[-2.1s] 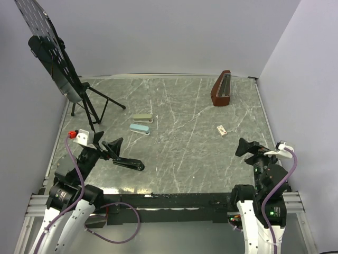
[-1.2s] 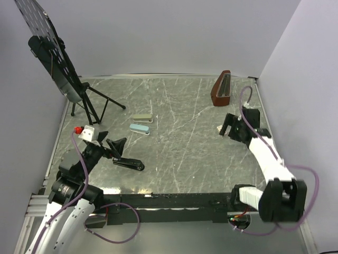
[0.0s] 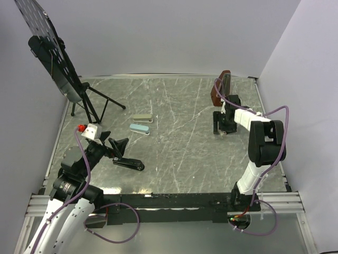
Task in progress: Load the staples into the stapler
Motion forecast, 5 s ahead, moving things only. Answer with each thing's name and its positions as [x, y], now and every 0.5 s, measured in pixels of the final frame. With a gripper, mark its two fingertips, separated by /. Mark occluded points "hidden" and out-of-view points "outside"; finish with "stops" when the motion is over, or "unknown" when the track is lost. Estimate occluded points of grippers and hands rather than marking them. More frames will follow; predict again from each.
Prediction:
white staple box sleeve: [222, 130] hidden hidden hidden hidden hidden [175, 158] [175, 157] [174, 156] stops
robot's left gripper: [111, 132]/[128, 138] [111, 132]/[128, 139] [111, 132]/[128, 139] [116, 133]/[132, 141] [128, 140]/[142, 143] [141, 144]/[155, 145] [150, 146]/[165, 147] [153, 148]/[167, 149] [155, 149]/[169, 150] [157, 150]/[169, 150] [158, 151]/[169, 150]
robot's right gripper: [214, 132]/[226, 133] [215, 134]/[222, 133] [204, 137]/[209, 135] [179, 159]/[183, 154] [176, 165]/[183, 154] [178, 164]/[189, 163] [174, 160]/[180, 163] [177, 160]/[181, 163] [177, 159]/[178, 159] [178, 155]/[178, 155] [177, 156]/[181, 157]

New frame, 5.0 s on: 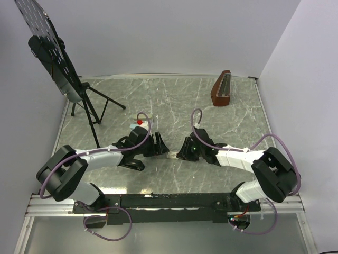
robot's left gripper: [158, 151]/[169, 150] [159, 153]/[169, 152] [161, 155]/[169, 154] [162, 155]/[166, 154] [163, 153]/[167, 153] stops

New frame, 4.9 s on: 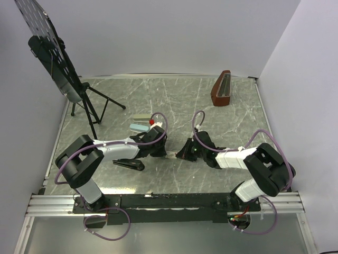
white staple box sleeve: [171, 155] [170, 155] [169, 155] [169, 155] [169, 155] [170, 154] [172, 153] [177, 153] [188, 151] [203, 149] [204, 150]
robot's left gripper: [165, 153]/[165, 153] [164, 153]/[164, 153] [161, 153]/[161, 153] [162, 153]/[162, 153] [162, 153]/[162, 153] [162, 153]/[162, 153] [163, 151]/[163, 151] [162, 150]/[162, 150] [162, 149]/[162, 149] [164, 148]/[165, 148] [153, 144]/[167, 143]
robot's right gripper: [176, 155]/[176, 155] [178, 156]/[178, 156] [181, 156]/[181, 156] [175, 152]/[177, 153] [173, 155]/[176, 156] [172, 155]/[173, 155] [176, 154]/[176, 154] [180, 153]/[180, 153] [191, 152]/[191, 152] [207, 150]/[207, 150] [205, 149]/[214, 156]

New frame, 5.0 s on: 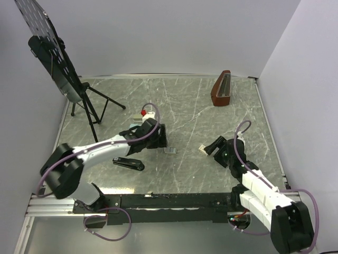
black stapler: [129, 164] [129, 164] [129, 164] [129, 164] [131, 165] [141, 166] [156, 166] [160, 165] [161, 165] [160, 162] [157, 151]
robot's left gripper: [152, 143]/[167, 142] [134, 144]/[152, 151] [133, 145]/[146, 159] [130, 154]/[137, 171] [133, 161]/[135, 166] [144, 162]/[146, 168] [157, 159]/[158, 165] [161, 160]/[162, 166] [162, 160]/[163, 167] [163, 156]/[164, 162] [154, 146]/[157, 151]
robot's right gripper: [205, 148]/[215, 156] [190, 150]/[203, 151] [186, 151]/[198, 149] [184, 150]/[197, 148] [184, 152]/[197, 150] [181, 149]/[195, 147] [172, 165]/[180, 155] [166, 171]/[169, 158] [165, 168]/[166, 161] [165, 164]/[166, 157] [176, 153]/[176, 153]

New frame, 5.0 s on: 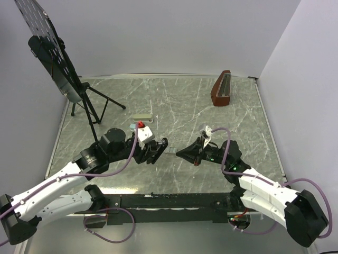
black stapler: [157, 151] [161, 158] [164, 157] [166, 153] [167, 149] [168, 146] [178, 138] [179, 137] [177, 143] [178, 145] [175, 147]
robot's left gripper: [154, 146]/[157, 151] [159, 153]/[161, 159] [164, 154]/[165, 160] [162, 154]/[163, 160] [153, 143]/[156, 148] [149, 142]/[151, 145] [142, 144]/[147, 141] [143, 125]/[153, 137] [175, 134]/[180, 153] [183, 142]/[184, 148] [182, 148]/[183, 150]
robot's right gripper: [176, 153]/[176, 153] [172, 163]/[174, 147] [165, 166]/[163, 152] [165, 161]/[164, 153] [182, 148]/[182, 141] [191, 142]/[193, 135] [202, 131]/[205, 124] [198, 132]/[201, 125] [194, 136]/[197, 130] [194, 138]/[196, 131] [194, 141]/[196, 135]

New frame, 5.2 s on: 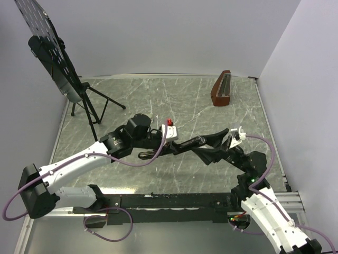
black stapler: [172, 148] [154, 162] [149, 166] [149, 166] [149, 166] [149, 166] [149, 166] [150, 162] [152, 158] stops
robot's left gripper: [177, 148]/[177, 150] [159, 162]/[159, 164] [154, 165]/[154, 167] [152, 156]/[152, 169] [151, 139]/[158, 158] [129, 135]/[146, 148] [117, 131]/[136, 140] [110, 128]/[130, 135] [108, 124]/[128, 129] stops
robot's right gripper: [192, 147]/[196, 137] [196, 147]/[207, 137] [194, 147]/[205, 139] [193, 148]/[204, 139] [191, 147]/[203, 142] [169, 162]/[179, 152] [157, 168]/[162, 157] [160, 165]/[160, 164] [158, 165]/[160, 164] [151, 161]/[166, 154] [162, 147]/[176, 146]

